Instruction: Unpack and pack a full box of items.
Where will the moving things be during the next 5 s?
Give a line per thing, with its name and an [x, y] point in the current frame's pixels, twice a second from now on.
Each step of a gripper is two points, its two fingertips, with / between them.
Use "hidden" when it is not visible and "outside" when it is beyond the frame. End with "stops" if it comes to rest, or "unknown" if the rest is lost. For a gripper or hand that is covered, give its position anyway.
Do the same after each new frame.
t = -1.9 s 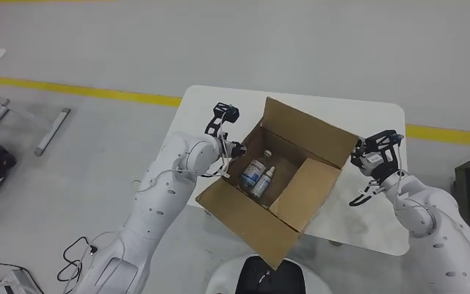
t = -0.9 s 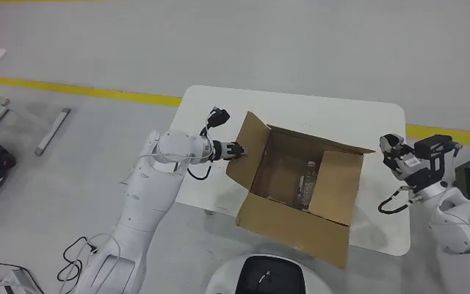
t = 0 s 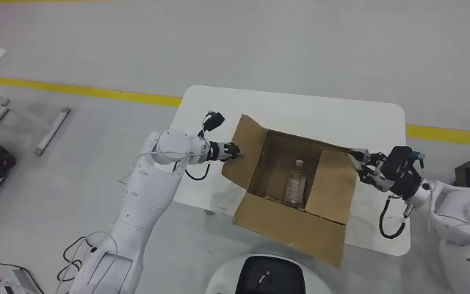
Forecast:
brown cardboard box: [291, 190] [292, 185] [293, 181] [293, 179] [294, 179] [295, 179] [295, 179] [293, 179] [284, 179] [269, 181] [259, 182]
clear plastic water bottle: [296, 184] [296, 184] [296, 184] [296, 184] [296, 184] [296, 184] [296, 184] [294, 184] [285, 185] [271, 186] [261, 187]
blue and white pen: hidden hidden hidden hidden hidden hidden hidden hidden hidden [281, 193] [269, 194]
left gripper: [245, 154]/[241, 155] [245, 151]/[241, 153] [243, 150]/[239, 152] [238, 149]/[235, 152] [245, 146]/[240, 150] [252, 144]/[246, 149] [259, 144]/[251, 149] [262, 146]/[254, 152] [262, 146]/[255, 152] [262, 146]/[255, 152] [266, 151]/[259, 156]
right gripper: [347, 153]/[353, 151] [349, 136]/[355, 133] [350, 126]/[355, 122] [353, 128]/[359, 124] [375, 133]/[382, 130] [397, 139]/[405, 135] [399, 153]/[408, 149] [367, 166]/[375, 161] [339, 161]/[344, 157] [322, 167]/[327, 162] [319, 170]/[323, 166]

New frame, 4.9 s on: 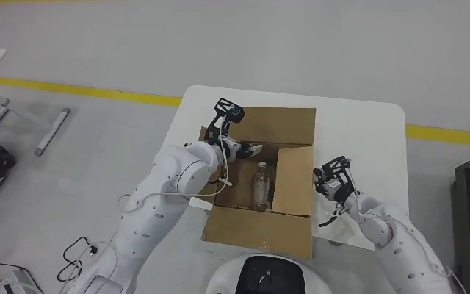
brown cardboard box: [259, 182] [259, 182] [259, 182] [259, 182] [260, 182] [260, 182] [259, 185] [261, 185] [265, 184] stops
left gripper: [262, 146]/[255, 152] [280, 169]/[274, 172] [288, 183]/[282, 184] [292, 187]/[284, 187] [298, 189]/[286, 191] [301, 185]/[281, 193] [305, 176]/[282, 186] [323, 170]/[298, 177] [347, 170]/[315, 178] [356, 162]/[323, 171] [351, 157]/[319, 170]
right gripper: [312, 174]/[316, 170] [344, 154]/[350, 149] [351, 156]/[357, 152] [349, 159]/[354, 155] [341, 168]/[346, 163] [321, 174]/[325, 169] [319, 167]/[324, 163] [347, 161]/[353, 156] [375, 165]/[392, 160] [377, 173]/[418, 168] [376, 172]/[417, 166]

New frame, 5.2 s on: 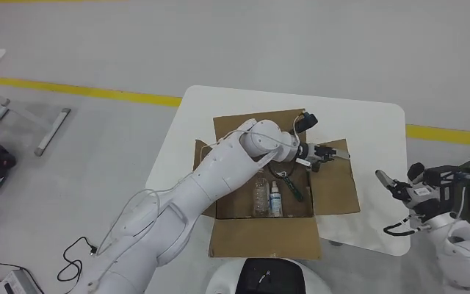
brown cardboard box: [269, 184] [267, 184] [266, 184] [268, 182] [274, 180] [282, 176] [291, 173] [289, 173] [289, 173] [292, 172] [293, 171]
clear plastic water bottle: [261, 193] [261, 193] [261, 193] [259, 192] [262, 189] [269, 186] [276, 183] [272, 183] [273, 182] [277, 180] [277, 178]
small white spray bottle: [275, 200] [275, 200] [275, 200] [274, 198] [277, 195] [284, 192] [290, 189] [287, 190] [287, 189] [290, 187] [290, 186]
green-handled adjustable wrench: [290, 186] [290, 186] [290, 186] [288, 183] [291, 179] [299, 177] [306, 174] [304, 176] [305, 177] [309, 176] [310, 176]
blue and white pen: [268, 198] [268, 198] [268, 198] [267, 196] [270, 194] [277, 191] [283, 188] [280, 189] [280, 188] [284, 186] [284, 184]
left gripper: [350, 156]/[318, 169] [311, 154]/[288, 160] [287, 148]/[266, 156] [282, 145]/[260, 156] [283, 145]/[260, 157] [284, 147]/[261, 159] stops
right gripper: [376, 171]/[416, 165] [352, 169]/[382, 156] [328, 167]/[353, 150] [330, 162]/[344, 152] [342, 156]/[350, 152] [351, 152]/[359, 148] [360, 147]/[368, 144] [361, 152]/[369, 150] [364, 154]/[373, 153] [371, 156]/[380, 156] [380, 160]/[388, 160]

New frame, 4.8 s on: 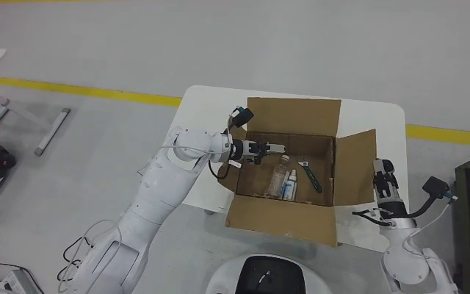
brown cardboard box: [293, 171] [292, 171] [291, 170] [290, 170] [289, 169] [288, 169] [286, 168] [280, 167] stops
green-handled adjustable wrench: [310, 176] [310, 175] [310, 174] [310, 173] [309, 172] [309, 171] [309, 169] [308, 166] stops
left gripper: [285, 148]/[261, 160] [285, 148]/[261, 160] [285, 148]/[261, 160] [285, 148]/[261, 160] [285, 148]/[261, 160] [285, 148]/[261, 160] [285, 148]/[261, 160] [285, 146]/[262, 158] [283, 136]/[262, 148] [272, 125]/[252, 139] [261, 113]/[242, 129]
right gripper: [376, 160]/[385, 160] [385, 159]/[394, 159] [394, 159]/[403, 159] [403, 158]/[413, 158] [412, 157]/[422, 157] [421, 156]/[431, 156] [428, 156]/[438, 156] [428, 156]/[438, 156] [423, 157]/[437, 155] [395, 161]/[430, 150] [368, 165]/[424, 146]

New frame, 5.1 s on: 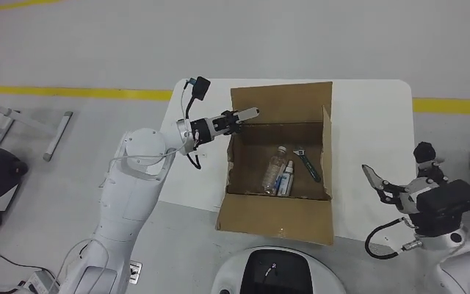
left gripper: [258, 111]/[240, 127] [238, 100]/[225, 119] [222, 92]/[212, 112] [225, 94]/[214, 114] [238, 101]/[224, 119] [226, 94]/[216, 113] [239, 105]/[226, 120] [259, 121]/[242, 130] [263, 126]/[246, 132] [256, 123]/[241, 130] [250, 120]/[237, 128]
right gripper: [363, 165]/[422, 145] [319, 160]/[352, 146] [286, 156]/[298, 147] [310, 152]/[317, 152] [320, 162]/[328, 163] [289, 173]/[296, 175] [314, 171]/[321, 172] [354, 166]/[362, 166] [370, 166]/[378, 166] [369, 169]/[377, 169] [368, 173]/[375, 173]

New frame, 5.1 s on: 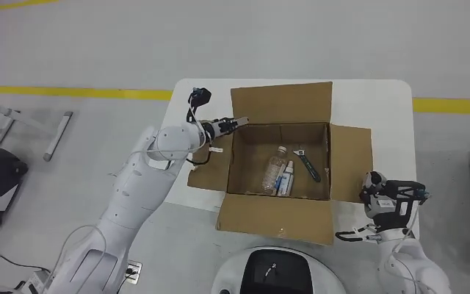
brown cardboard box: [283, 163] [286, 163] [287, 163] [285, 163] [285, 163] [286, 163] [288, 163] [289, 163] [290, 163] stops
left gripper: [248, 120]/[236, 127] [274, 139]/[261, 145] [284, 145]/[269, 150] [269, 132]/[255, 139] [263, 126]/[249, 134] [270, 133]/[258, 141] [277, 141]/[266, 147] [284, 148]/[275, 154] [291, 155]/[283, 160] [298, 162]/[292, 167] [305, 169]/[300, 173]
right gripper: [368, 173]/[375, 173] [379, 171]/[387, 171] [390, 169]/[399, 169] [399, 166]/[409, 166] [407, 165]/[417, 165] [411, 164]/[421, 165] [415, 164]/[425, 165] [419, 164]/[429, 165] [423, 164]/[433, 165] [426, 164]/[437, 165] [430, 164]/[441, 165]

